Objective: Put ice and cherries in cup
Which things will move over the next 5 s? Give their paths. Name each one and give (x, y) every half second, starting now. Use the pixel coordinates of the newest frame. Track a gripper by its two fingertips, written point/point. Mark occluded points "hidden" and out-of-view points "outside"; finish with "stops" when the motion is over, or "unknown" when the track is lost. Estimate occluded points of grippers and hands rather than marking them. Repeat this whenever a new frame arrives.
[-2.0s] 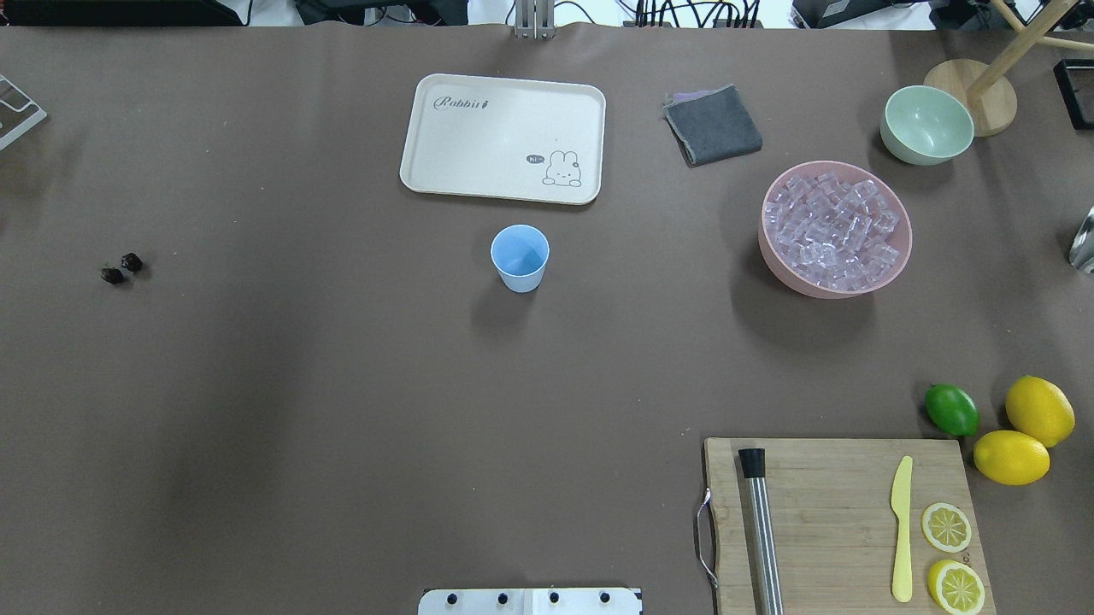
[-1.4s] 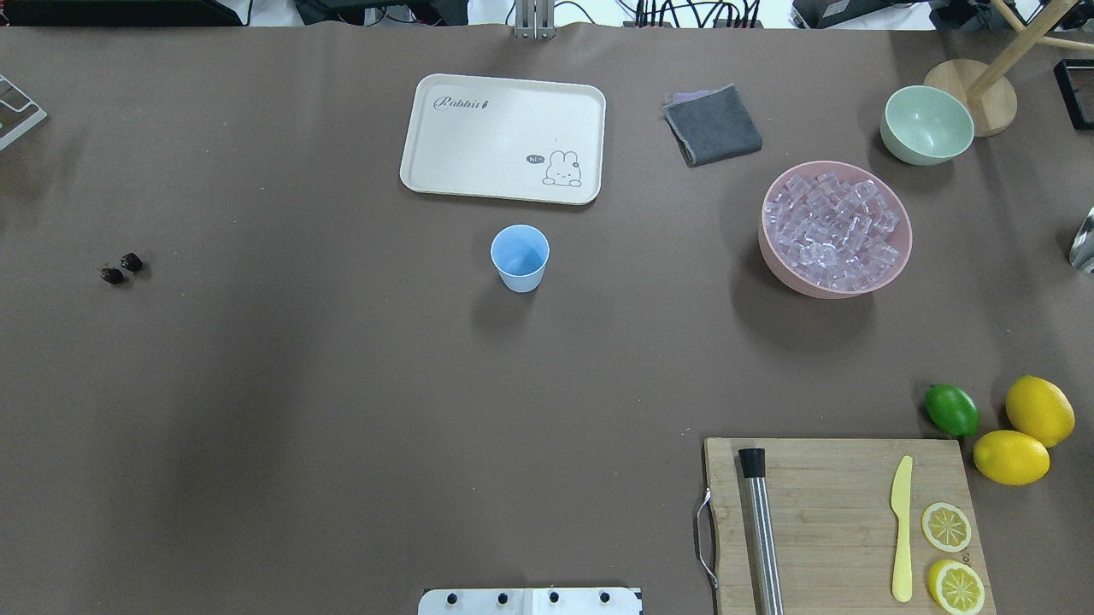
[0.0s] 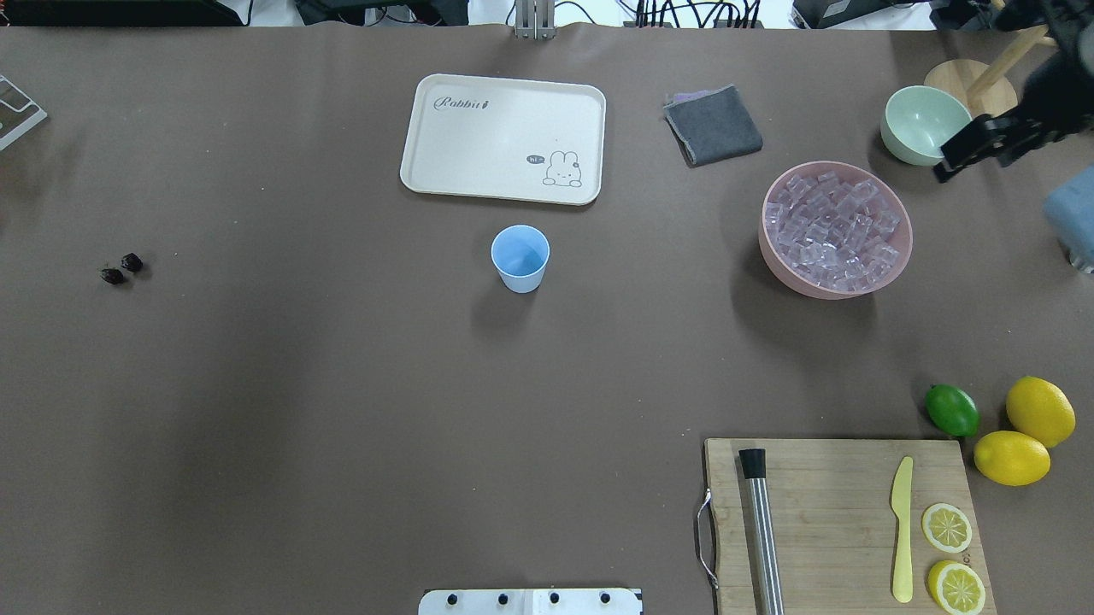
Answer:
clear ice cube: (820, 251) (820, 251) (820, 251) (820, 251) (820, 251) (820, 251) (821, 252) (822, 248) (812, 224) (795, 201) (636, 197)
robot's right gripper: (938, 176)/(995, 161) (783, 213)/(830, 198) (799, 193)/(845, 183) (806, 228)/(851, 219) (782, 254)/(825, 242) (801, 245)/(842, 231) (798, 250)/(839, 238) (800, 256)/(836, 247) (806, 258)/(833, 251) (775, 202)/(804, 197) (619, 195)/(653, 194)

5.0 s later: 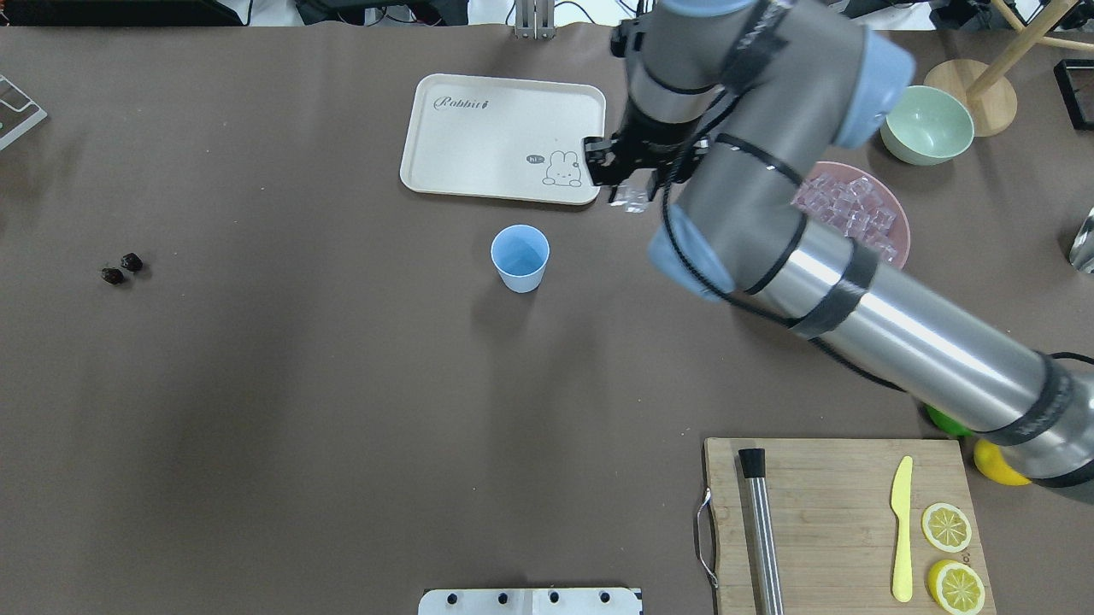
clear ice cube: (631, 196) (512, 236) (518, 247) (518, 258) stops
robot's right gripper: (612, 197)/(645, 196) (496, 241)/(530, 240) (507, 245)/(540, 244) (502, 226)/(566, 226) (659, 179)/(722, 168) (772, 178)/(832, 158) (816, 212)/(872, 181) (849, 248)/(893, 202) (852, 256)/(881, 218) (861, 257)/(884, 225) (870, 256)/(886, 234)

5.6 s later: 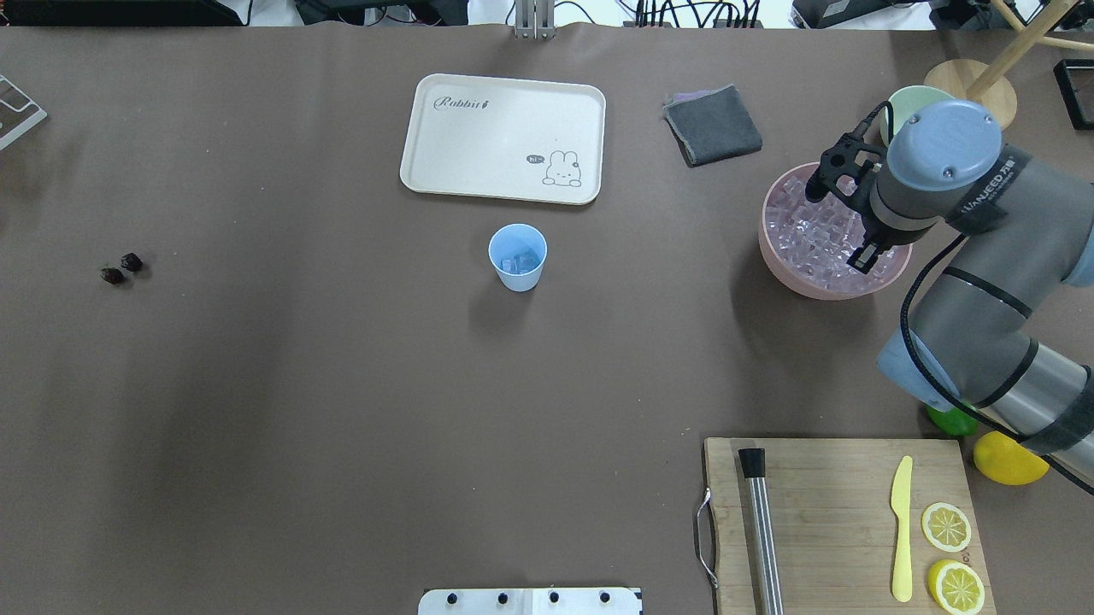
clear ice cube: (884, 260) (771, 227) (589, 272) (539, 276) (520, 269) stops
robot's left gripper: outside outside outside outside outside outside outside outside (27, 224)/(86, 235) (73, 229)/(128, 241) (104, 246)/(158, 257)
robot's right gripper: (868, 249)/(877, 237) (757, 219)/(771, 209) (575, 266)/(591, 262) (524, 267)/(540, 264) (508, 249)/(524, 246) (502, 242)/(523, 238) (519, 212)/(568, 206) (786, 113)/(846, 108) (1061, 127)/outside outside outside

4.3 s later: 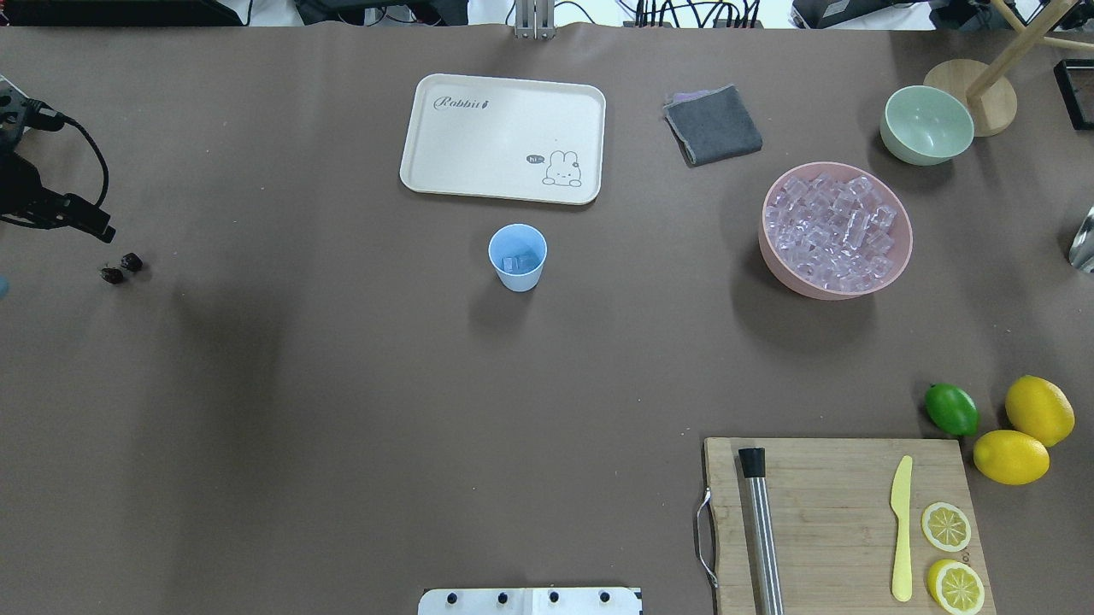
pair of dark cherries: (121, 268) (121, 268) (121, 268) (121, 266) (164, 210) (276, 171) (439, 159) (508, 212) (518, 241) stops
robot's left gripper: (58, 226)/(114, 239) (100, 242)/(155, 253) (110, 257)/(151, 265) (127, 262)/(137, 264) (172, 203)/(182, 204) (279, 161)/(289, 160) (438, 150)/(449, 146) (503, 199)/(513, 194) (503, 223)/(526, 210) (421, 234)/(483, 204) (148, 170)/(222, 154)

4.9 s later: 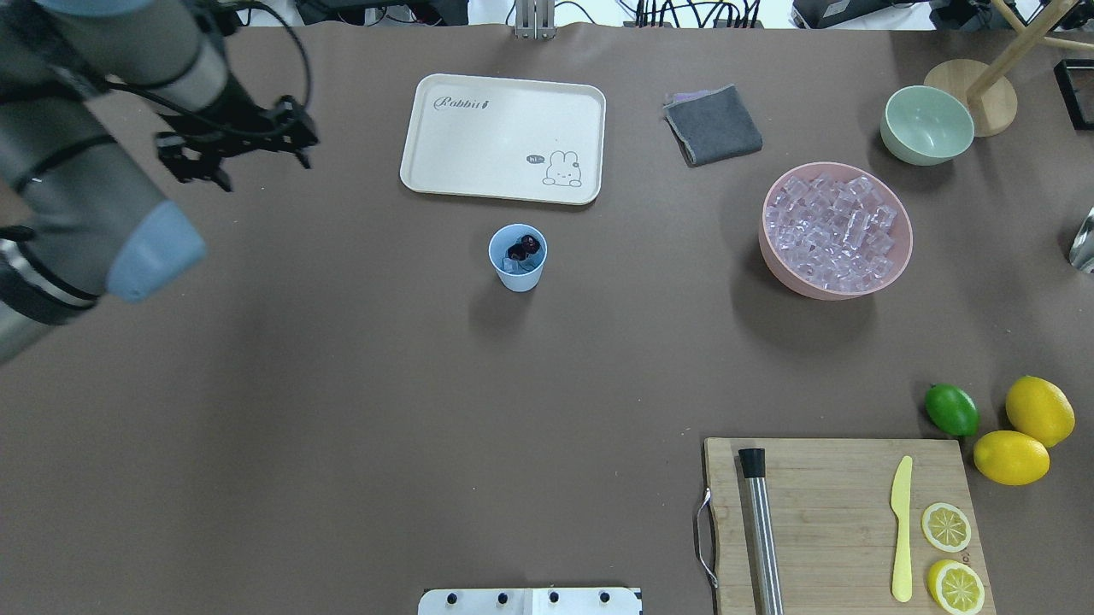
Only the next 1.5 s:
robot's left gripper: (228, 185)/(299, 165) outside outside outside

